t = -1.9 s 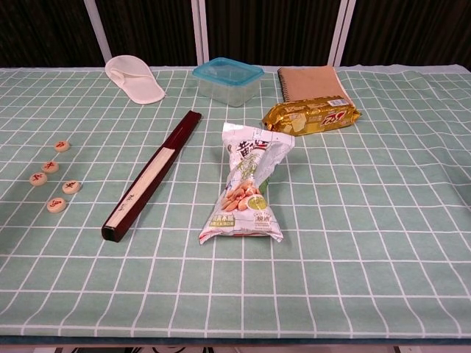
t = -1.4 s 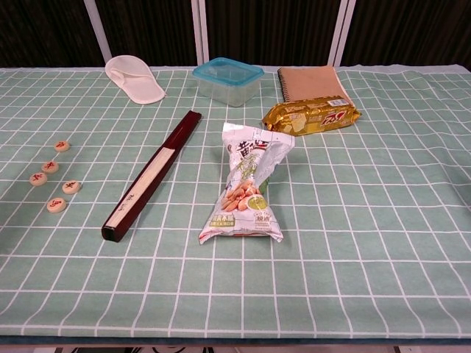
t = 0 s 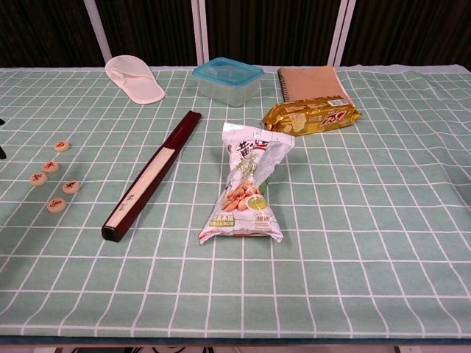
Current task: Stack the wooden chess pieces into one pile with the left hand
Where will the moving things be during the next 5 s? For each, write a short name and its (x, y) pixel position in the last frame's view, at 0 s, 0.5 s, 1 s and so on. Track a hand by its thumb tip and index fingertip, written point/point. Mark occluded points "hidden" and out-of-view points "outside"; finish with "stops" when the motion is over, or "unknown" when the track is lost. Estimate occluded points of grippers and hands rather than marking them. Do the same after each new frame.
round wooden chess piece: (56, 205) (56, 205) (56, 205) (55, 206) (54, 208) (53, 207) (52, 188) (54, 175) (69, 179) (73, 183) (73, 184)
left robot hand: (0, 193)/(4, 157) (19, 214)/(45, 178) (38, 223)/(62, 192) (44, 222)/(63, 198) (47, 218)/(61, 201) (49, 215)/(62, 199) (47, 197)/(58, 181) (51, 185)/(60, 168) (65, 188)/(75, 173) (63, 193)/(77, 175) (69, 191)/(85, 172)

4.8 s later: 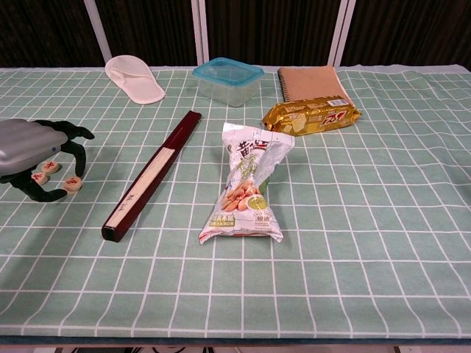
left robot hand: (66, 193)/(79, 176) (74, 188)/(93, 165) (78, 199)/(94, 181) (73, 200)/(88, 183) (70, 201)/(84, 184) (62, 196)/(79, 178) (41, 178)/(66, 150) (33, 185)/(52, 165) (31, 190)/(46, 173) (32, 191)/(44, 176) (28, 191)/(38, 177)

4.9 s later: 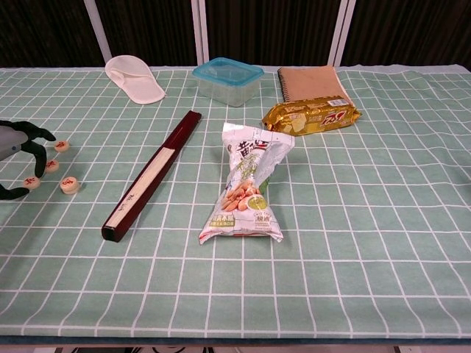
round wooden chess piece: (31, 183) (32, 184) (35, 181) (59, 171) (68, 175) (66, 178) stops
left robot hand: (28, 190)/(38, 176) (29, 192)/(39, 178) (32, 188)/(42, 174) (56, 179)/(67, 164) (65, 183)/(76, 168) (62, 185)/(73, 171) (59, 184)/(75, 167) (49, 174)/(66, 155) (34, 168)/(50, 149) (42, 172)/(55, 157) (46, 176)/(57, 162)

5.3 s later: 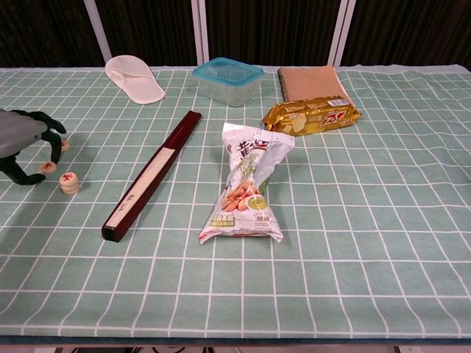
round wooden chess piece: (48, 168) (46, 169) (50, 168) (64, 157) (63, 166) (60, 170) (63, 174) stops
left robot hand: (45, 176)/(54, 163) (46, 178)/(54, 165) (49, 176)/(58, 163) (63, 167)/(74, 152) (61, 175)/(73, 161) (58, 179)/(70, 166) (59, 181)/(72, 167) (55, 172)/(76, 149) (34, 154)/(52, 130) (37, 150)/(50, 129) (50, 153)/(61, 135)

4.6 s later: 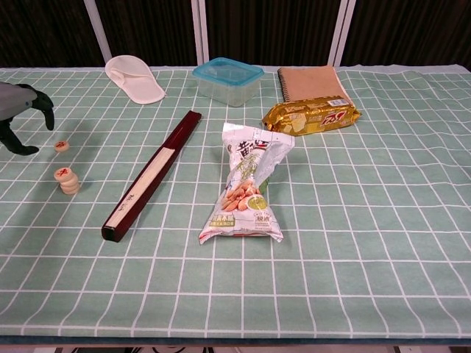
round wooden chess piece: (62, 146) (62, 146) (62, 146) (61, 148) (62, 149) (62, 142) (54, 139) (52, 158) (60, 168) stops
left robot hand: (38, 149)/(51, 129) (53, 154)/(63, 136) (54, 156)/(64, 140) (57, 157)/(65, 144) (59, 157)/(67, 145) (58, 149)/(67, 138) (49, 147)/(60, 135) (47, 166)/(60, 154) (54, 175)/(68, 162) (55, 173)/(73, 156) (54, 170)/(79, 146)

